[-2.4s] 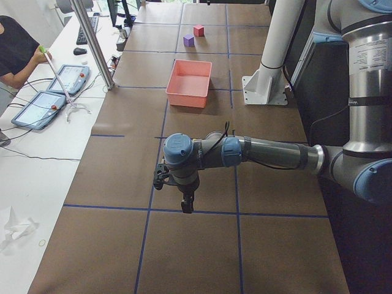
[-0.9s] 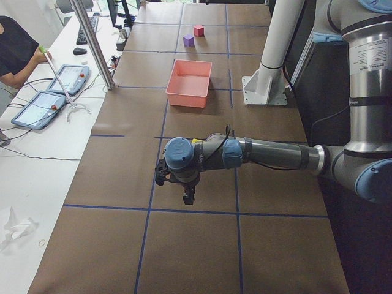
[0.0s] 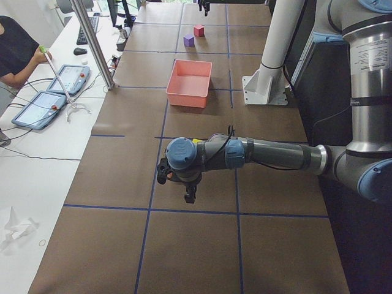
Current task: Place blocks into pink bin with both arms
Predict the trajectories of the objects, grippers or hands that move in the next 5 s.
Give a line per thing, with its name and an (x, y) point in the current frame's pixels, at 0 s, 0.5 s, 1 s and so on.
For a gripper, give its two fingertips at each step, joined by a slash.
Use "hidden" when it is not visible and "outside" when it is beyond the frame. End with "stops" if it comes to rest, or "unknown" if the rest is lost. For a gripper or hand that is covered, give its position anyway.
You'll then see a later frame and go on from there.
red block: (198, 31) (198, 31) (198, 31) (198, 31) (199, 30) (199, 26) (199, 38) (200, 52) (198, 65) (196, 75) (193, 85)
robot's left gripper: (193, 197)/(196, 175) (193, 196)/(196, 174) (193, 196)/(196, 174) (192, 195)/(196, 173) (192, 193)/(196, 171) (192, 193)/(195, 171) (190, 191)/(195, 169) (189, 179)/(195, 160) (190, 160)/(195, 143) (190, 154)/(196, 139) (193, 151)/(199, 137)
robot's right gripper: (207, 17)/(202, 12) (206, 25)/(198, 20) (204, 28)/(196, 23) (204, 30)/(196, 26) (203, 32)/(198, 29) (204, 28)/(198, 25) (201, 28)/(197, 26) (202, 49)/(199, 48) (201, 68)/(200, 65) (199, 76)/(199, 71) (200, 73)/(199, 68)

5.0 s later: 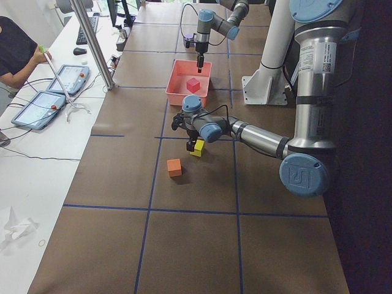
yellow block: (197, 148) (195, 139) (194, 130) (192, 114) (190, 84) (192, 84) (191, 88) (191, 91) stops
robot's left gripper: (193, 151)/(199, 137) (194, 153)/(200, 140) (196, 151)/(200, 142) (192, 117)/(194, 109) (190, 85)/(190, 77) (193, 88)/(193, 81) (194, 93)/(195, 86) (193, 93)/(194, 82) (193, 93)/(194, 82) (193, 93)/(194, 81) (192, 87)/(192, 75)
robot's right gripper: (200, 73)/(199, 68) (200, 66)/(199, 62) (201, 54)/(201, 50) (198, 42)/(199, 38) (195, 32)/(196, 28) (191, 27)/(192, 22) (189, 31)/(189, 26) (190, 38)/(185, 33) (192, 39)/(184, 35) (193, 41)/(185, 37) (194, 42)/(186, 39)

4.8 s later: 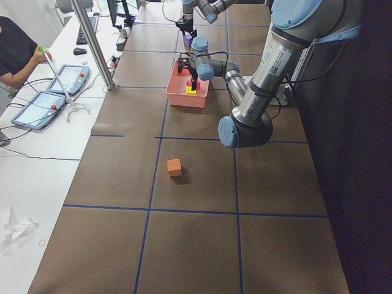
purple block: (189, 40) (188, 39) (195, 46) (201, 52) (203, 61) (203, 69) (203, 72) (203, 76) stops
orange block: (175, 167) (175, 167) (175, 167) (175, 167) (175, 167) (175, 167) (175, 167) (175, 167) (175, 167) (175, 167) (172, 157)
robot's left gripper: (193, 90)/(193, 78) (188, 88)/(188, 75) (178, 112)/(181, 99) (171, 136)/(177, 122) (169, 146)/(175, 130) (168, 149)/(175, 133) (168, 164)/(174, 148) (171, 175)/(172, 159) (176, 175)/(173, 159) (179, 175)/(177, 160) (172, 171)/(172, 159)
robot's right gripper: (194, 42)/(186, 38) (192, 42)/(187, 39) (194, 35)/(190, 32) (203, 54)/(201, 50) (205, 68)/(205, 63) (205, 72)/(205, 67) (206, 75)/(206, 70) (206, 73)/(206, 65) (207, 69)/(207, 61) stops

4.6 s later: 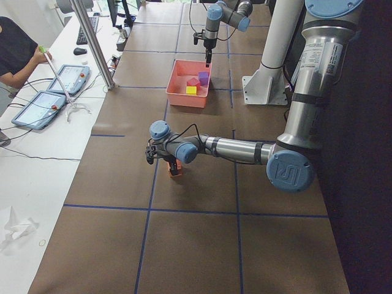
orange block: (175, 167) (171, 153) (170, 135) (179, 106) (188, 78) (193, 78) (198, 83) (201, 85) stops
robot's left gripper: (177, 174)/(176, 160) (171, 169)/(171, 158) (167, 135)/(166, 126) (175, 86)/(173, 78) (189, 78)/(187, 70) (199, 83)/(197, 76) (205, 87)/(202, 75) (202, 87)/(198, 73) (192, 102)/(190, 87) (186, 138)/(189, 122) (178, 174)/(186, 157)
robot's right gripper: (208, 67)/(207, 60) (207, 67)/(207, 60) (207, 63)/(207, 56) (207, 56)/(207, 49) (207, 55)/(206, 48) (207, 55)/(206, 48) (207, 55)/(206, 48) (206, 53)/(205, 45) (202, 39)/(200, 32) (198, 20)/(196, 14) (200, 5)/outside

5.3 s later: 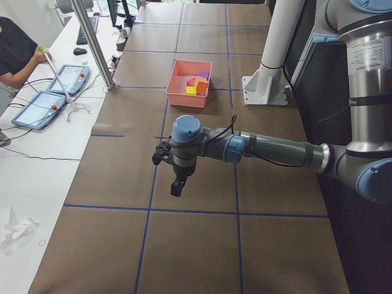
robot's left gripper: (178, 194)/(188, 175) (188, 196)/(195, 176) (192, 195)/(199, 174) (196, 196)/(203, 176) (196, 197)/(202, 176) (199, 207)/(204, 185) (197, 213)/(201, 191) (196, 211)/(199, 188) stops

